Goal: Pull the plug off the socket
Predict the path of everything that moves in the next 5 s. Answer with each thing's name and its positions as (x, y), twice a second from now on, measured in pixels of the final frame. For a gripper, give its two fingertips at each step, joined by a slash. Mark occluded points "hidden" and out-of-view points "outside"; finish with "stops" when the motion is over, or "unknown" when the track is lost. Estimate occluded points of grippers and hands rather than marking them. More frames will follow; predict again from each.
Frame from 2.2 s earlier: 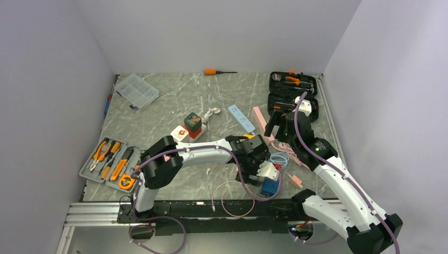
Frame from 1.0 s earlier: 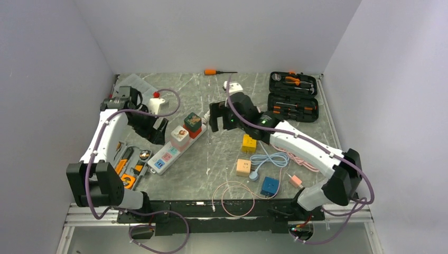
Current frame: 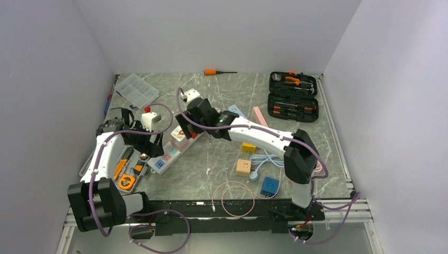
white power strip: (178, 149) (178, 149) (178, 149) (178, 149) (180, 149) (184, 149) (186, 149) (187, 150) (188, 148) (182, 141) (174, 143)
white cube plug: (180, 135) (180, 135) hidden hidden hidden hidden hidden (206, 165) (204, 167) (199, 162) (196, 163)
pink cube plug: (181, 142) (181, 142) (181, 142) (181, 142) (186, 145) (193, 151) (196, 153) (197, 155) (196, 155) (191, 150) (188, 151)
red cube plug: (194, 130) (194, 130) hidden hidden hidden (208, 138) (208, 139) (209, 142) (212, 145) (208, 140) hidden
robot's left gripper: (150, 145)/(164, 153) (148, 147)/(162, 157) (135, 142)/(149, 150) (137, 144)/(150, 152) (145, 147)/(158, 158) (156, 145)/(168, 157) (166, 150)/(176, 162) (170, 158)/(177, 171) (170, 158)/(173, 162) (164, 151)/(168, 156) (160, 151)/(164, 156)
robot's right gripper: (186, 129)/(204, 119) (183, 124)/(200, 114) (168, 141)/(182, 128) (174, 140)/(183, 131) (185, 148)/(195, 140) (206, 170)/(214, 161) (206, 171)/(217, 160) (209, 157)/(223, 146) (223, 150)/(238, 141) (205, 155)/(219, 144) (182, 155)/(194, 144)

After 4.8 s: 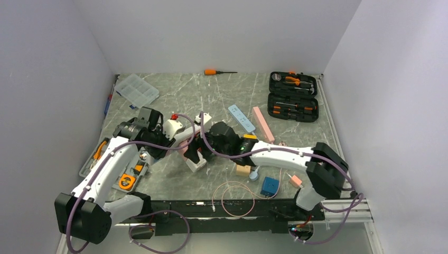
white power strip: (175, 142) (172, 143) (172, 142) (172, 141) (169, 135) (169, 134) (175, 141) (177, 144) (176, 144) (172, 142) (170, 140)
white cube plug: (196, 163) (195, 163) (195, 163) (195, 161) (203, 172) (206, 176) stops
pink cube plug: (188, 150) (187, 152) (187, 152) (186, 151) (192, 161) (194, 167) stops
red cube plug: hidden hidden hidden hidden hidden (193, 128) (199, 135) stops
dark green cube plug: (211, 152) (209, 153) hidden hidden hidden (202, 139) (209, 145) (209, 146) (209, 148) (211, 147) (207, 146)
robot's left gripper: (161, 151)/(165, 156) (159, 152)/(164, 157) (158, 151)/(163, 156) (158, 149)/(163, 153) (152, 141)/(157, 145) (156, 145)/(161, 149) (156, 157)/(168, 170) (172, 136)/(184, 148) (176, 145)/(180, 149) (177, 142)/(181, 146) (173, 141)/(178, 145)
robot's right gripper: (184, 154)/(196, 143) (179, 153)/(190, 142) (178, 153)/(187, 145) (180, 152)/(189, 144) (189, 168)/(198, 159) (191, 162)/(204, 148) (206, 135)/(221, 126) (205, 136)/(220, 127) (201, 139)/(216, 130) (193, 137)/(207, 128) (188, 134)/(202, 125)

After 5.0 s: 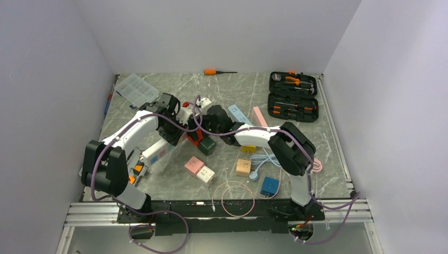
white power strip: (170, 140) (171, 141) (172, 141) (176, 136) (176, 136) (173, 135) (172, 133) (170, 125) (181, 119) (185, 119) (190, 119)
red cube plug: (197, 136) (197, 136) (197, 136) (203, 132) (202, 132) (200, 133) (199, 133) hidden hidden hidden (226, 146)
dark green cube plug: (206, 146) (207, 146) (207, 146) (212, 143) (211, 143) (209, 143) (211, 145) (224, 158) (231, 161) (233, 159) (234, 158)
robot's left gripper: (173, 141)/(177, 145) (172, 143)/(176, 147) (174, 141)/(179, 145) (177, 136)/(182, 140) (177, 137)/(181, 141) (176, 136)/(180, 140) (175, 134)/(179, 138) (169, 125)/(173, 130) (180, 119)/(183, 123) (188, 118)/(192, 122) (181, 121)/(191, 133)
robot's right gripper: (188, 134)/(202, 124) (187, 138)/(201, 128) (195, 143)/(209, 132) (201, 147)/(214, 135) (194, 136)/(208, 124) (192, 136)/(202, 128) (193, 136)/(201, 128) (206, 150)/(215, 143) (215, 152)/(224, 145) (219, 147)/(230, 142) (217, 140)/(232, 133)

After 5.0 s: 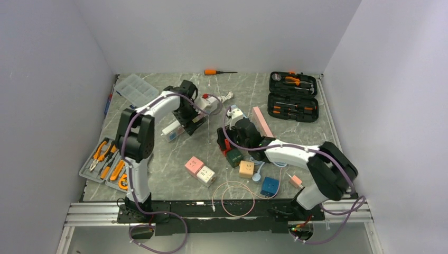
white cube plug: (206, 175) (206, 175) (204, 177) (193, 180) (183, 177) (174, 173) stops
pink cube plug: (194, 166) (194, 166) (193, 166) (191, 167) (187, 165) (183, 163) (185, 166) (187, 171) stops
robot's left gripper: (181, 122)/(191, 134) (148, 111)/(163, 124) (144, 131)/(160, 144) (135, 120)/(154, 133) (129, 118)/(149, 129) (128, 118)/(148, 128) (133, 119)/(152, 130) (134, 118)/(152, 130) (137, 123)/(155, 139) (145, 124)/(161, 141) (149, 135)/(161, 155)
robot's right gripper: (217, 141)/(232, 133) (212, 156)/(218, 151) (214, 173)/(217, 170) (197, 176)/(198, 175) (179, 177)/(181, 172) (172, 153)/(176, 146) (179, 157)/(182, 152) (187, 158)/(198, 143) (184, 178)/(188, 158) (185, 183)/(189, 163) (183, 180)/(186, 168)

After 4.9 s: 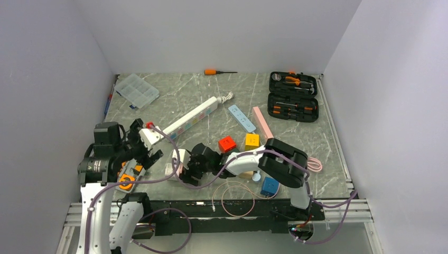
white cube plug: (173, 171) (172, 165) (172, 157) (171, 150) (171, 150) (173, 152) (178, 152) hidden hidden hidden (168, 157)
pink cube plug: (187, 172) (186, 166) (185, 160) (184, 153) (184, 153) (186, 157) (200, 163) (209, 170) (206, 169) (203, 168) (201, 167)
robot's left gripper: (149, 133)/(162, 153) (155, 145)/(162, 168) (168, 145)/(168, 164) (172, 145)/(169, 160) (180, 146)/(176, 157) (183, 148)/(178, 157) (185, 145)/(180, 154) (173, 143)/(168, 153) (175, 160)/(170, 171) (177, 150)/(171, 169) (175, 137)/(176, 159)
robot's right gripper: (183, 182)/(186, 167) (188, 178)/(191, 166) (185, 164)/(188, 154) (181, 163)/(185, 152) (179, 166)/(182, 156) (183, 168)/(187, 157) (196, 171)/(201, 160) (205, 178)/(211, 169) (197, 176)/(205, 164) (199, 168)/(210, 154) (222, 142)/(230, 137)

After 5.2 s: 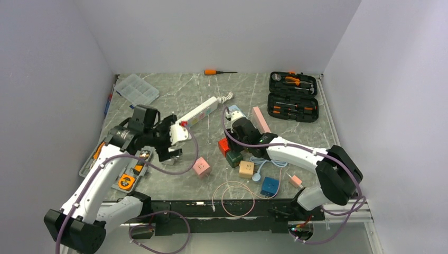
red cube plug: (227, 145) (227, 145) (226, 145) hidden (218, 150) (218, 150) (218, 152) (218, 152) (213, 148) (208, 143) (206, 142)
dark green cube plug: (234, 158) (233, 158) (226, 159) (206, 152) (204, 149) (203, 149) (204, 148) (204, 146) (200, 143) (194, 140) (192, 140)
robot's left gripper: (175, 132)/(178, 154) (173, 124)/(180, 145) (170, 123)/(179, 143) (171, 127)/(180, 145) (175, 131)/(184, 148) (175, 128)/(184, 146) (174, 128)/(183, 145) (173, 126)/(182, 145) (182, 131)/(182, 153) (192, 130)/(188, 149) (198, 134)/(192, 153)
robot's right gripper: (229, 145)/(235, 142) (242, 148)/(243, 148) (237, 159)/(237, 159) (213, 160)/(213, 160) (204, 143)/(213, 137) (205, 151)/(216, 140) (209, 159)/(220, 148) (210, 156)/(218, 148) (208, 154)/(215, 146) (200, 148)/(206, 139) (199, 147)/(204, 139)

